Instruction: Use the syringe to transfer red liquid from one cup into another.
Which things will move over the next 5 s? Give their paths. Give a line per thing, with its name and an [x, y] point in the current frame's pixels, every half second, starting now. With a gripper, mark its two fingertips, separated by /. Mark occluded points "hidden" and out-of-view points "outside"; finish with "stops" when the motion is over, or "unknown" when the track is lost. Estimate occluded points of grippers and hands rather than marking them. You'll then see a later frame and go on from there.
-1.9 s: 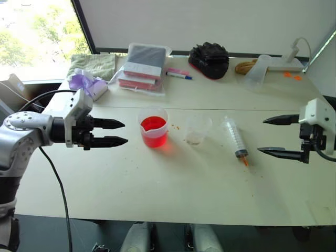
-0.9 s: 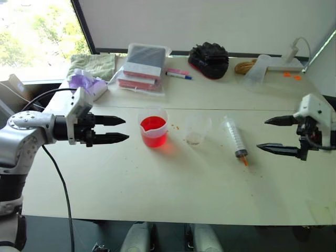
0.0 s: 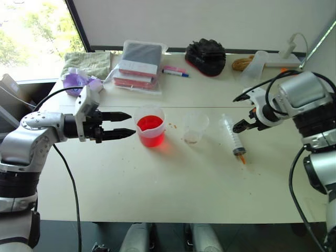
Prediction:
clear syringe with orange tip: [234, 137] [234, 137] [234, 119] [194, 72] [157, 57] [148, 84] [144, 102] [146, 104] [147, 105] [148, 106] [151, 104]
left gripper: [136, 132]/[132, 117] [136, 132]/[132, 117] [133, 123]/[127, 108] [125, 91]/[118, 77] [120, 67]/[112, 53] [128, 75]/[120, 61] [135, 85]/[127, 72] [143, 97]/[135, 85] [151, 95]/[142, 86] [151, 90]/[143, 86] [154, 87]/[147, 83]
right gripper: [233, 131]/[249, 115] [223, 135]/[236, 120] [225, 119]/[235, 109] [183, 76]/[197, 68] [146, 62]/[164, 53] [140, 88]/[155, 80] [137, 105]/[151, 97] [139, 109]/[153, 101] [139, 110]/[154, 102] [140, 110]/[155, 102] [143, 109]/[157, 102]

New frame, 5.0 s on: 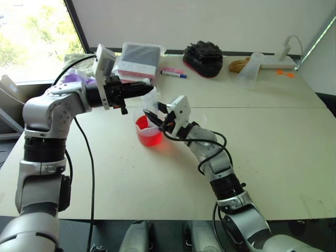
clear syringe with orange tip: [151, 104] [153, 102] [153, 103] [153, 102] [149, 102] [147, 96] [150, 84] [167, 75] [188, 81] [205, 87] [204, 90]
left gripper: [154, 87]/[147, 83] [156, 81]/[149, 78] [157, 79]/[150, 75] [157, 77]/[150, 72] [157, 88]/[150, 77] [142, 90]/[135, 79] [130, 85]/[121, 75] [142, 78]/[134, 69] [168, 74]/[161, 64] [192, 71]/[186, 60] [201, 69]/[195, 61]
right gripper: [143, 109]/[157, 102] [144, 107]/[159, 100] [145, 108]/[160, 101] [145, 109]/[160, 101] [143, 112]/[157, 104] [141, 106]/[155, 99] [143, 94]/[158, 88] [157, 85]/[174, 79] [178, 89]/[195, 85] [194, 93]/[212, 91] [193, 95]/[211, 93]

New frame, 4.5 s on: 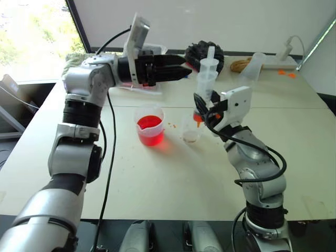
clear syringe with orange tip: [205, 87] [204, 90] [204, 93] [202, 96] [200, 101] [198, 98] [203, 87] [210, 85] [228, 68] [233, 109] [235, 133]
left gripper: [192, 71]/[186, 60] [201, 69]/[195, 61] [210, 68]/[203, 62] [211, 73]/[205, 68] [208, 81]/[202, 77] [207, 78]/[201, 73] [179, 75]/[174, 68] [154, 106]/[151, 96] [163, 124]/[162, 112] [166, 122]/[164, 110] [167, 121]/[165, 108]
right gripper: [194, 93]/[212, 91] [193, 95]/[211, 93] [193, 97]/[210, 95] [191, 99]/[209, 97] [189, 102]/[207, 99] [188, 99]/[206, 96] [192, 90]/[211, 87] [198, 88]/[217, 85] [217, 71]/[235, 65] [221, 110]/[235, 101] [223, 134]/[238, 120]

